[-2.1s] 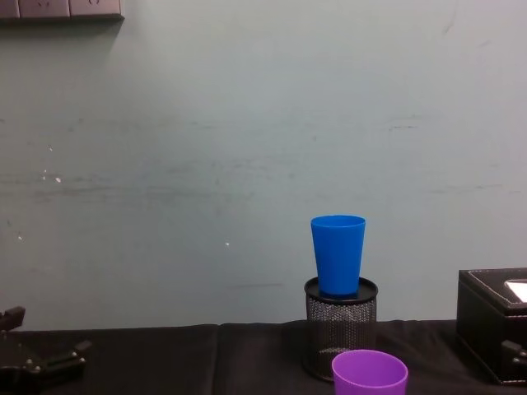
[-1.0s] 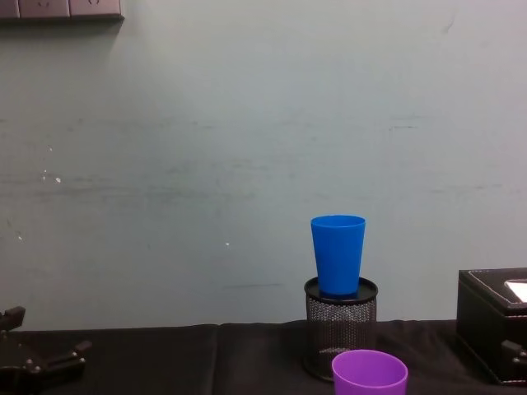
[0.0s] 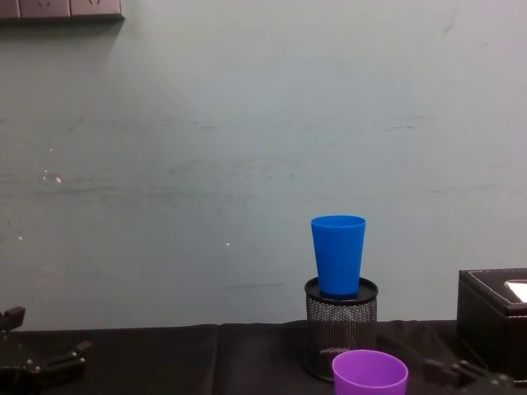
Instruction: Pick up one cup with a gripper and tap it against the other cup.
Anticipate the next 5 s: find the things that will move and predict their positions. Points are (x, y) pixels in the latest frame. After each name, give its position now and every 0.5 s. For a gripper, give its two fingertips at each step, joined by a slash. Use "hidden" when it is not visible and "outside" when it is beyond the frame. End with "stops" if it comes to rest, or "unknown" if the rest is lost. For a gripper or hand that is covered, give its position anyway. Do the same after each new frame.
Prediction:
purple plastic cup: (370, 393) (367, 393) (366, 393) (369, 376) (385, 313) (389, 307) (389, 305) (389, 305) (389, 305) (389, 305) (387, 298)
right gripper: (377, 393)/(429, 369) (339, 389)/(390, 350) (329, 383)/(380, 344) (329, 362)/(383, 329) (343, 290)/(400, 268) (347, 284)/(405, 265) (347, 282)/(405, 263) (347, 282)/(405, 263) (347, 282)/(405, 263) (347, 282)/(405, 263) (347, 274)/(401, 258)

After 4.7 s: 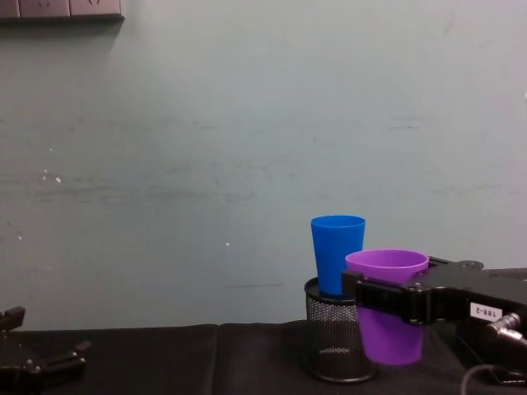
purple plastic cup: (389, 305) (386, 293) (364, 271) (355, 262) stops
right gripper: (347, 282)/(405, 263) (347, 269)/(398, 255) (330, 247)/(371, 243) (323, 238)/(359, 237) stops

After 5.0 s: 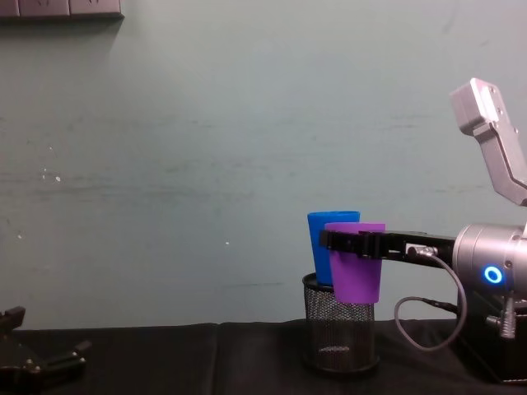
purple plastic cup: (356, 262) (356, 262) (356, 262) (356, 262) (354, 266) (359, 301) (365, 344) (371, 386) (372, 393) stops
right gripper: (323, 239)/(359, 238) (323, 239)/(359, 238) (323, 239)/(359, 238) (323, 239)/(359, 238) (321, 243)/(358, 241) (326, 262)/(372, 256) (333, 285)/(388, 275) (339, 308)/(405, 293) (444, 293)/(523, 281) (446, 309)/(525, 295) (447, 306)/(525, 293)

